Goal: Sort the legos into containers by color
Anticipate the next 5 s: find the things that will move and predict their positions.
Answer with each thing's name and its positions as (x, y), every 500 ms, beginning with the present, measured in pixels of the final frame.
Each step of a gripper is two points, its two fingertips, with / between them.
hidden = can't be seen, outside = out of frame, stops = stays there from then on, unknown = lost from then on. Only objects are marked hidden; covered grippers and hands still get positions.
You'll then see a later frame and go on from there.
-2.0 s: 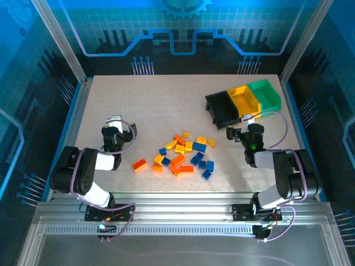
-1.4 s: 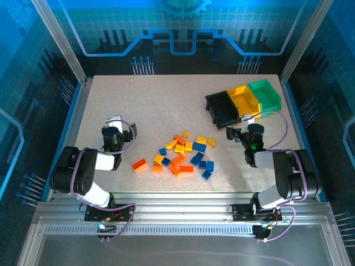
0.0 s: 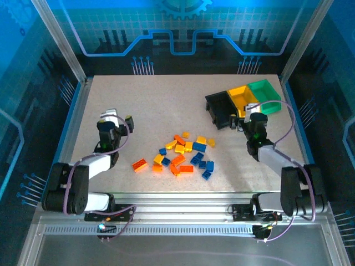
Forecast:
black bin: (222, 110) (222, 110) (222, 110) (222, 110) (215, 111) (198, 112) (178, 114) (170, 115) (170, 115) (169, 113) (161, 115)
yellow bin: (244, 103) (244, 103) (244, 103) (244, 103) (238, 105) (222, 109) (203, 113) (195, 114) (195, 114) (194, 113) (186, 114)
green bin: (266, 97) (266, 97) (266, 97) (266, 97) (260, 100) (245, 105) (227, 110) (220, 112) (220, 112) (219, 113) (211, 112)
robot's left gripper: (107, 120)/(127, 117) (90, 125)/(103, 109) (104, 123)/(113, 108) (131, 129)/(143, 115) (136, 138)/(148, 125) (133, 142)/(145, 128) (127, 145)/(140, 131) (128, 145)/(140, 131) (131, 145)/(143, 131) stops
robot's right gripper: (235, 115)/(255, 115) (255, 109)/(273, 120) (240, 115)/(257, 124) (212, 103)/(228, 105) (200, 112)/(214, 113) (172, 113)/(186, 115) (148, 114)/(161, 117) (181, 95)/(194, 98) (205, 109)/(216, 110) (204, 112)/(208, 113) (196, 112)/(200, 112)

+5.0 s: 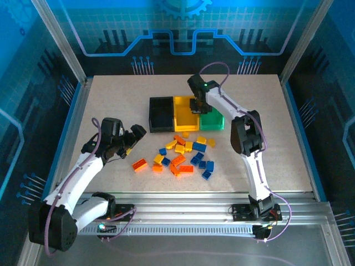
blue lego brick: (210, 166) (210, 166) (210, 166) (210, 166) (210, 166) (212, 166) (212, 151) hidden hidden hidden (209, 114)
robot's left gripper: (131, 147)/(144, 133) (132, 147)/(144, 133) (132, 147)/(145, 133) (135, 148)/(147, 135) (136, 154)/(148, 141) (136, 154)/(148, 141) (137, 154)/(149, 141) (137, 154)/(149, 142) (134, 157)/(146, 143) (124, 161)/(138, 147) (126, 169)/(144, 160)
robot's right gripper: (196, 112)/(200, 112) (195, 113)/(199, 113) (191, 114)/(204, 114) (201, 136)/(215, 137) (206, 163)/(218, 164) (209, 163)/(218, 164) (212, 160)/(218, 161) (210, 113)/(215, 114) (204, 109)/(215, 111) (205, 132)/(217, 134) (208, 142)/(220, 144)

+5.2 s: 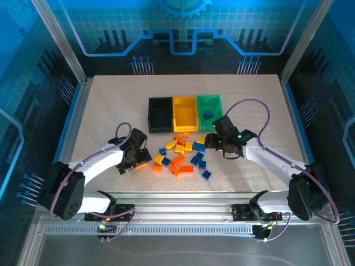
long orange lego brick: (140, 165) (141, 162) (142, 160) hidden hidden hidden (181, 110) (181, 110) (181, 110) hidden hidden
yellow lego brick: hidden hidden (211, 142) (211, 142) (211, 142) (211, 142) (211, 142) (214, 143) hidden hidden (158, 120)
robot's left gripper: (127, 168)/(145, 160) (133, 165)/(148, 158) (140, 161)/(144, 159) (152, 139)/(157, 137) (182, 116)/(187, 115) (179, 113)/(192, 110) (170, 125)/(190, 121) (149, 150)/(167, 145) (142, 152)/(160, 145) (131, 160)/(149, 152) (129, 163)/(146, 155)
robot's right gripper: (209, 142)/(221, 144) (213, 144)/(225, 147) (214, 143)/(226, 146) (215, 143)/(226, 147) (216, 146)/(228, 150) (218, 148)/(229, 152) (210, 139)/(221, 142) (211, 141)/(220, 143) (214, 142)/(219, 144) (178, 121)/(183, 121) (154, 111)/(164, 111)

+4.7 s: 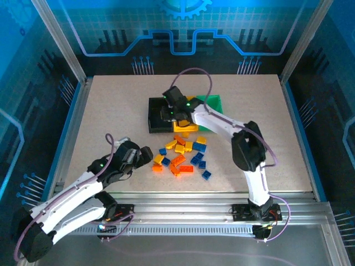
blue lego brick: (206, 175) (206, 175) (206, 175) (206, 175) (206, 175) (208, 176) (214, 129) (210, 114) (211, 122) stops
robot's left gripper: (130, 161)/(148, 153) (128, 164)/(146, 155) (131, 162)/(148, 153) (134, 161)/(150, 152) (134, 163)/(151, 155) (135, 163)/(152, 155) (137, 163)/(153, 155) (138, 163)/(154, 155) (141, 163)/(157, 158) (148, 168)/(162, 167) (154, 159)/(163, 159)
robot's right gripper: (165, 115)/(171, 115) (152, 110)/(164, 109) (185, 141)/(198, 140) (196, 159)/(209, 158) (201, 173)/(215, 171) (203, 173)/(211, 172) (211, 124)/(218, 125) (206, 108)/(214, 109) (204, 108)/(216, 111) (206, 115)/(218, 118) (210, 116)/(221, 119)

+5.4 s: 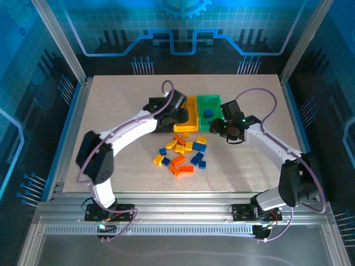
blue lego brick: (202, 165) (202, 165) (202, 165) (202, 165) (207, 144) (211, 120) hidden (205, 120) stops
blue lego brick: (195, 161) (195, 161) (195, 161) (194, 161) (194, 161) (194, 161) (194, 161) (194, 161) (194, 161) (197, 164) (208, 134)
robot's left gripper: (176, 117)/(184, 116) (181, 109)/(193, 107) (176, 113)/(196, 111) (154, 145)/(173, 142) (149, 151)/(168, 147) (145, 157)/(164, 153) (143, 159)/(162, 155) (143, 161)/(161, 156) (141, 162)/(159, 157) stops
robot's right gripper: (214, 129)/(225, 132) (206, 143)/(218, 146) (197, 157)/(210, 158) (198, 165)/(209, 164) (203, 163)/(209, 163) (210, 114)/(216, 116) (203, 109)/(214, 112) (194, 146)/(206, 147) (189, 154)/(201, 157) (195, 160)/(202, 161) (209, 135)/(214, 137)

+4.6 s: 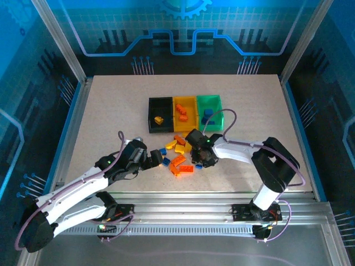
blue lego brick: (199, 165) (211, 126) (209, 115) (211, 117) stops
long orange lego brick: (174, 170) (174, 170) (174, 170) (174, 170) (174, 171) (173, 172) hidden hidden (189, 122) stops
robot's left gripper: (141, 162)/(159, 157) (141, 163)/(159, 157) (142, 164)/(160, 159) (157, 166)/(175, 164) (166, 172)/(179, 169) (171, 170)/(175, 169) (175, 138)/(179, 136) (182, 110)/(187, 109) (177, 112)/(195, 108) (155, 144)/(173, 140) (138, 157)/(155, 150)
robot's right gripper: (197, 160)/(203, 162) (209, 122)/(215, 124) (208, 107)/(215, 109) (207, 110)/(219, 114) (212, 118)/(224, 122) (213, 122)/(225, 126) (215, 128)/(227, 132) (213, 133)/(225, 137) (202, 144)/(215, 145) (181, 168)/(193, 163) (178, 173)/(189, 168)

